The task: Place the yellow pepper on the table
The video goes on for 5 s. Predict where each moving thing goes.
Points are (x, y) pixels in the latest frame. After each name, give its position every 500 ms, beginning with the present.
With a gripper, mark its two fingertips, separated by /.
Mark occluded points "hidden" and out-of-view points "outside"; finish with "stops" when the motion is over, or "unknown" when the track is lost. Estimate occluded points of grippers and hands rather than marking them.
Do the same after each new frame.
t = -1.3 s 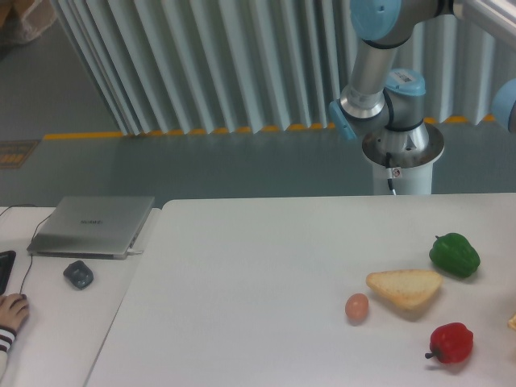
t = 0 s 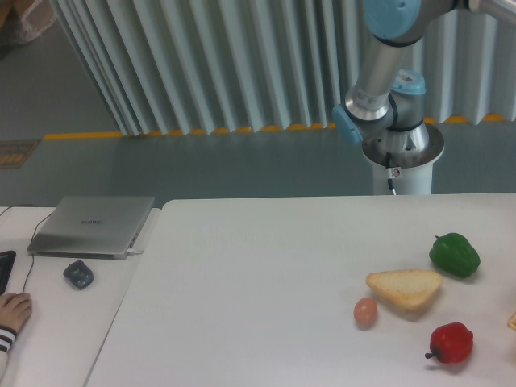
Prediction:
yellow bell pepper: hidden hidden hidden hidden hidden hidden (460, 287) (471, 297) (486, 308) (497, 313) (497, 313)
gripper: outside outside outside outside outside outside (497, 284)/(489, 281) (456, 287)/(450, 284) (500, 311)/(480, 300) (503, 307)/(459, 284) (514, 295)/(472, 264)

